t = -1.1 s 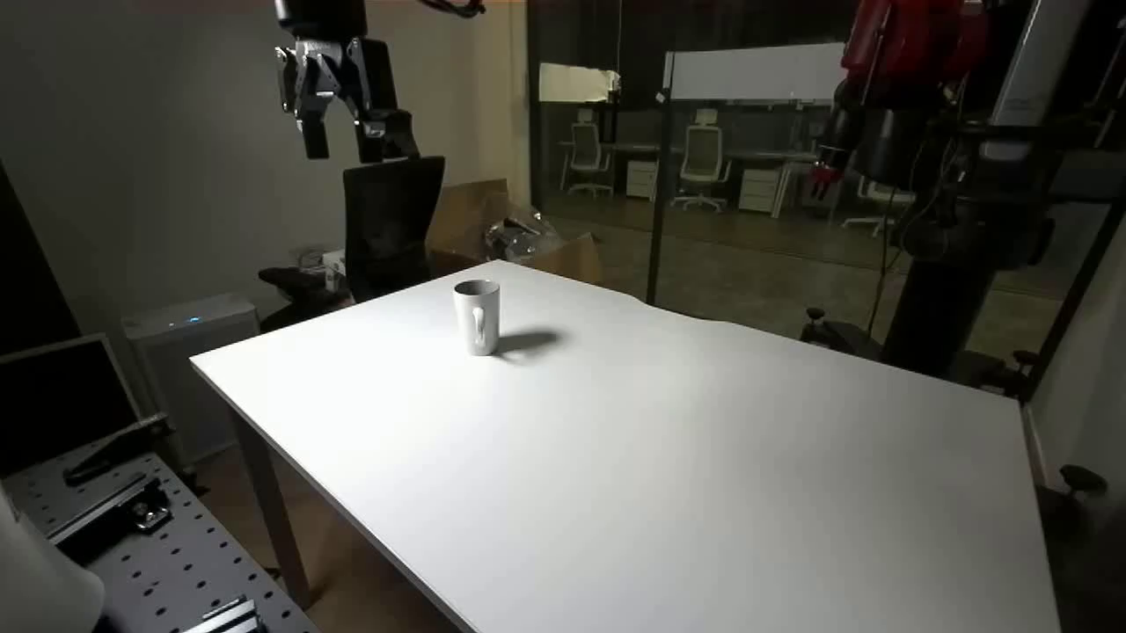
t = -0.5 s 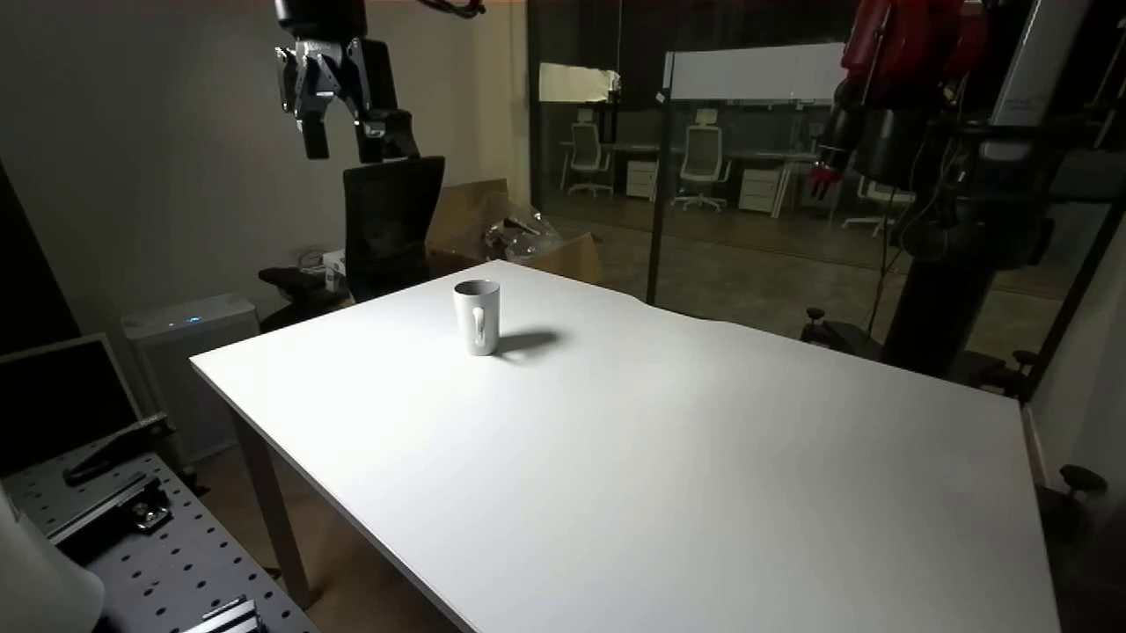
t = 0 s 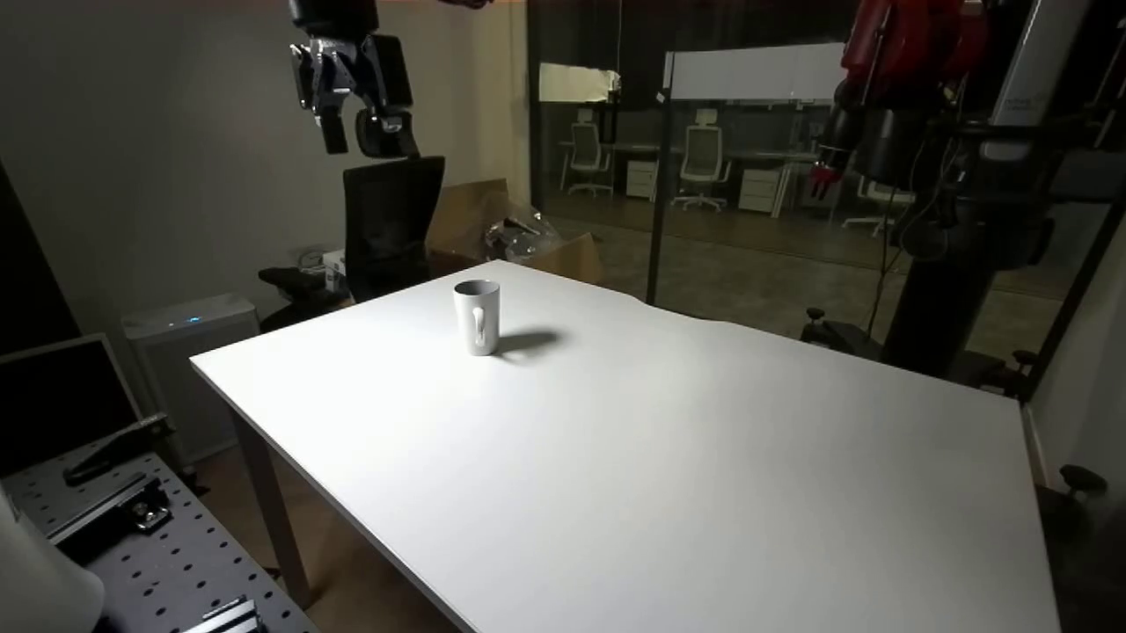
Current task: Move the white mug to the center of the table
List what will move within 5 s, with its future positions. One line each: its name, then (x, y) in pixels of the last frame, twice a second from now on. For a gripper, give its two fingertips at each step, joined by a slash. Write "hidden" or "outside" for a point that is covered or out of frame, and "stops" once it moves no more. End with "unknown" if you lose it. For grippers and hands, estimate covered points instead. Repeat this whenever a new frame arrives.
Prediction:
gripper: (391, 157)/(342, 152) (492, 171)/(447, 161) (513, 228)/(470, 211) (524, 233)/(482, 217) (530, 263)/(491, 249) (522, 279)/(484, 267) (513, 287)/(473, 282) (509, 294)/(466, 291) (514, 300)/(482, 297) (508, 307)/(499, 306) (505, 302)/(500, 302)

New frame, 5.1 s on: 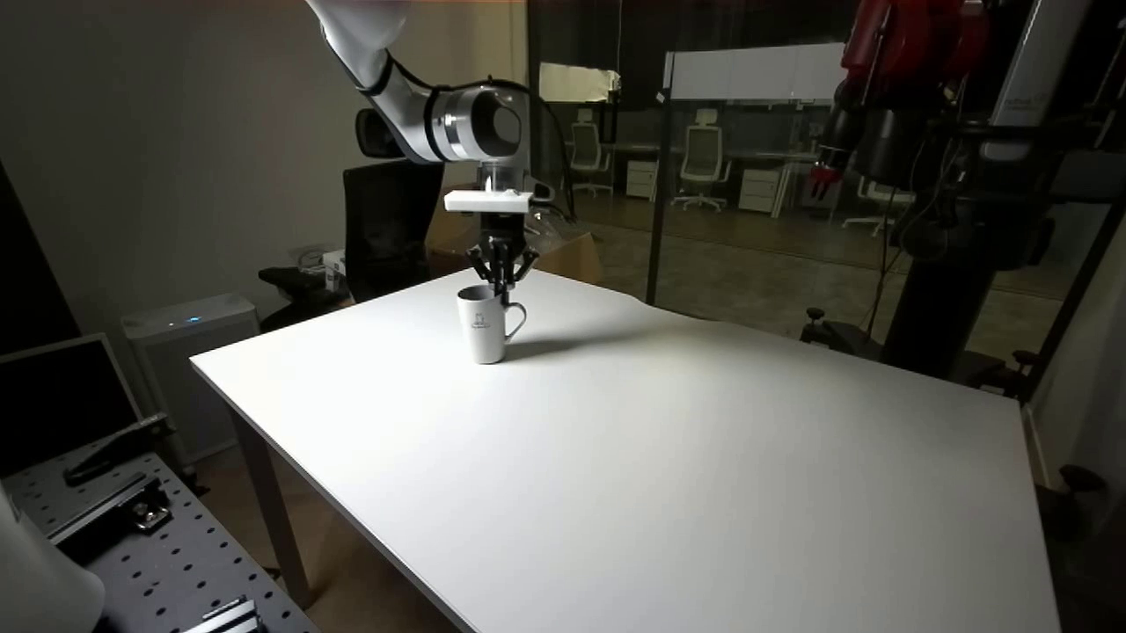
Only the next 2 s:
white mug: (486, 324) (510, 335) (524, 346) stops
gripper: (505, 303)/(501, 302) (531, 316)/(526, 315) (544, 333)/(539, 331) (540, 334)/(536, 332) (545, 335)/(526, 327)

